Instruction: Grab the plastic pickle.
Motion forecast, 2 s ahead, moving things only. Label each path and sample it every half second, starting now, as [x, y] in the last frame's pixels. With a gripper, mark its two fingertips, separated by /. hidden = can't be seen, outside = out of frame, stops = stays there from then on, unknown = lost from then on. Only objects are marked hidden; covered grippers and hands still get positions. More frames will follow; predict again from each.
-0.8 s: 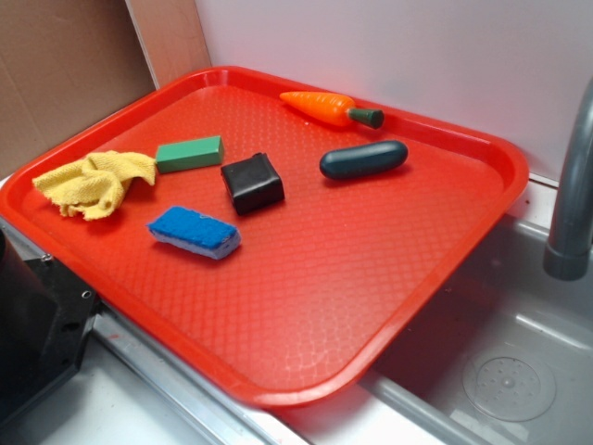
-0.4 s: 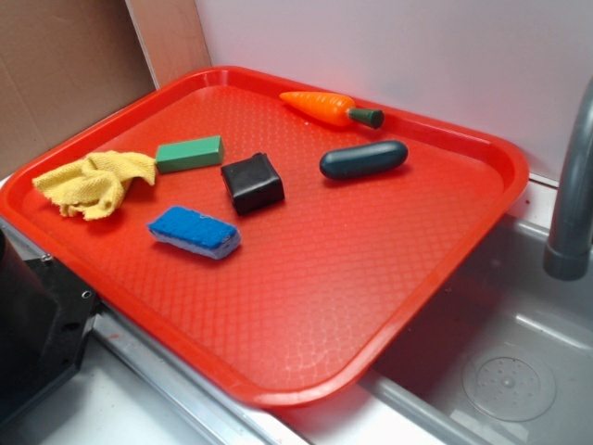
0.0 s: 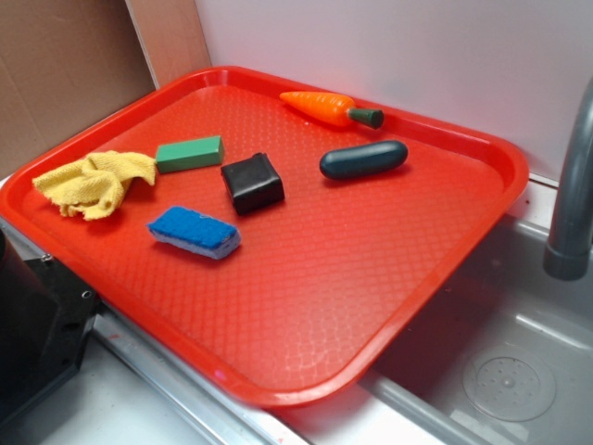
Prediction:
robot's right gripper: outside/[101, 5] [191, 4]/[227, 33] [285, 64]/[322, 101] [324, 134]/[357, 176] [348, 159]/[376, 192]

